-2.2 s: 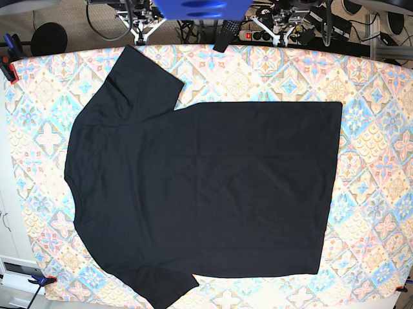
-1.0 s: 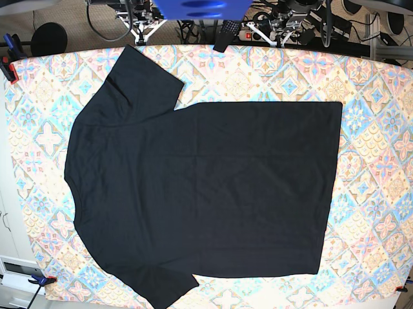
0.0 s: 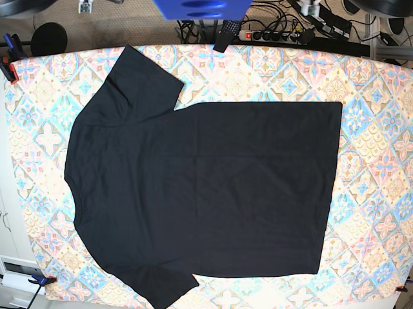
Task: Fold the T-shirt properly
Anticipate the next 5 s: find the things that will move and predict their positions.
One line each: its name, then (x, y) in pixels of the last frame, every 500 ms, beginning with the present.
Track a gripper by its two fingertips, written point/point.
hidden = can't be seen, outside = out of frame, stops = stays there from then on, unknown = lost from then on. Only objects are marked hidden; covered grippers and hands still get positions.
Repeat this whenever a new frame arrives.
black T-shirt: (195, 182) (195, 182) (195, 182) (195, 182) (195, 182) (195, 182) (194, 181) (194, 181) (194, 181) (191, 173) (183, 149)
robot's left gripper: outside (314, 19)/(312, 19) (333, 77)/(331, 78) (338, 98)/(331, 105) (329, 104)/(323, 113) (317, 113)/(317, 113) (313, 106)/(313, 106) (313, 106)/(313, 106) (313, 106)/(313, 106) (311, 104)/(311, 104) (311, 74)/(311, 74)
robot's right gripper: outside (63, 10)/(63, 10) (60, 50)/(59, 50) (70, 57)/(69, 57) (71, 56)/(70, 56) (83, 60)/(82, 59) (104, 89)/(96, 85) (112, 75)/(101, 68) (123, 80)/(112, 72) (135, 71)/(134, 70) (106, 30)/(105, 30)

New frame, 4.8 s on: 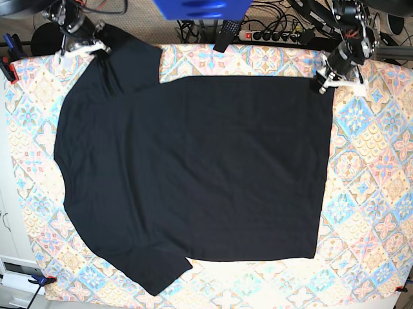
black T-shirt: (187, 161) (178, 138) (178, 149) (179, 169) stops
robot's left gripper: (312, 90)/(312, 90) (311, 60)/(311, 60) (317, 101)/(317, 102) (314, 139)/(313, 140) (303, 162)/(303, 162) (304, 144)/(295, 157) (307, 113)/(302, 123) (303, 123)/(300, 134) (299, 132)/(299, 133) stops
robot's right gripper: (112, 49)/(112, 48) (97, 23)/(96, 22) (90, 71)/(90, 71) (84, 128)/(84, 128) (102, 150)/(102, 150) (96, 141)/(85, 137) (96, 112)/(84, 109) (98, 107)/(86, 104) (81, 86)/(71, 80) (89, 87)/(79, 79) (89, 108)/(80, 99)

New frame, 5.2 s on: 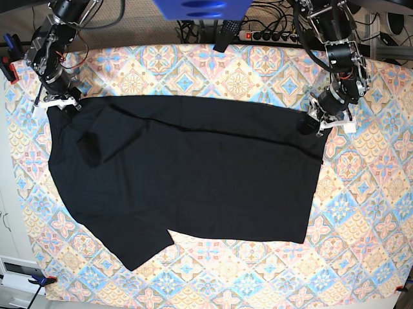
black T-shirt: (179, 169) (192, 149) (200, 142) (200, 142) (200, 142) (200, 142) (200, 142) (193, 133) (190, 127) stops
robot's left gripper: (299, 127)/(299, 127) (309, 91)/(309, 92) (316, 78)/(315, 79) (315, 79)/(315, 80) (315, 80)/(315, 80) (315, 81)/(315, 81) (315, 81)/(315, 81) (315, 79)/(314, 79) (315, 72)/(315, 72) (314, 63)/(310, 70) (342, 80)/(337, 86)
robot's right gripper: (86, 103)/(83, 100) (86, 73)/(83, 70) (80, 61)/(73, 57) (84, 74)/(73, 68) (86, 79)/(76, 72) (90, 86)/(80, 79) (98, 86)/(95, 84) (81, 63)/(80, 63) (80, 63)/(79, 62) (75, 55)/(67, 50) (45, 68)/(36, 63)

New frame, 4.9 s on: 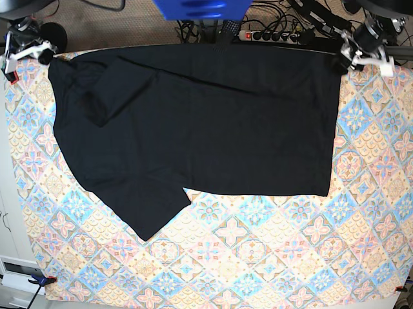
black T-shirt: (190, 126) (190, 126) (190, 126) (190, 126) (190, 126) (190, 125) (188, 124) (188, 123) (187, 122) (184, 118) (177, 111)
robot's left gripper: (335, 61)/(331, 68) (359, 106)/(353, 112) (361, 157)/(353, 163) (345, 185)/(337, 192) (330, 174)/(321, 180) (305, 172)/(302, 173) (299, 161)/(298, 161) (300, 155)/(299, 155) (315, 152)/(314, 153) (316, 153)/(314, 153) (321, 143)/(320, 143)
robot's right gripper: (54, 54)/(46, 50) (37, 75)/(27, 70) (58, 124)/(46, 123) (78, 146)/(66, 145) (78, 145)/(66, 144) (79, 144)/(67, 143) (95, 168)/(84, 169) (95, 176)/(80, 178) (92, 168)/(77, 170) (95, 168)/(94, 168) (73, 162)/(72, 163)

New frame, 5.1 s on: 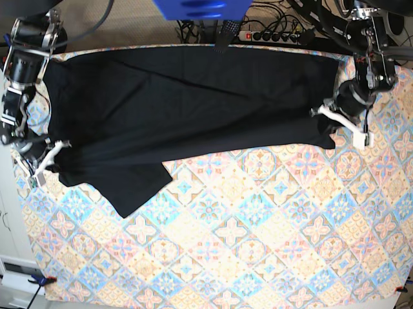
black T-shirt: (176, 109) (177, 95) (179, 91) stops
robot's left gripper: (320, 132)/(318, 132) (325, 107)/(324, 107) (325, 96)/(324, 96) (322, 84)/(312, 85) (326, 100)/(317, 103) (327, 102)/(319, 105) stops
robot's right gripper: (63, 164)/(62, 164) (45, 127)/(45, 127) (47, 103)/(46, 103) (36, 103)/(27, 106) (78, 159)/(68, 165) (105, 146)/(97, 151) (108, 147)/(100, 151) (101, 155)/(93, 159) (110, 148)/(100, 154) (113, 150)/(112, 151) (73, 137)/(73, 137)

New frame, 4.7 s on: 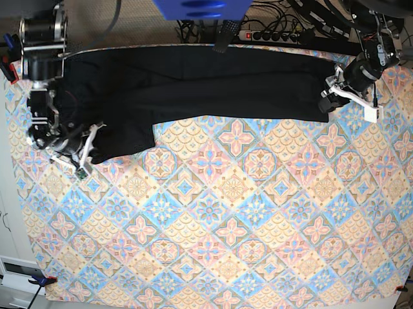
black T-shirt: (179, 90) (181, 88) (183, 86) (183, 86) (183, 86) (183, 86) (181, 86) (178, 86) (181, 89) (216, 100) (206, 100)
robot's left gripper: (327, 102)/(318, 105) (327, 103)/(318, 106) (327, 103)/(318, 106) (335, 104)/(327, 107) (357, 98)/(348, 101) (333, 90)/(324, 90) (329, 80)/(320, 79) (297, 80)/(293, 80) (316, 97)/(315, 97) (363, 116)/(362, 117) (331, 117)/(330, 117)
robot's right gripper: (98, 145)/(97, 146) (59, 123)/(58, 123) (69, 83)/(65, 86) (69, 82)/(59, 89) (94, 96)/(85, 103) stops

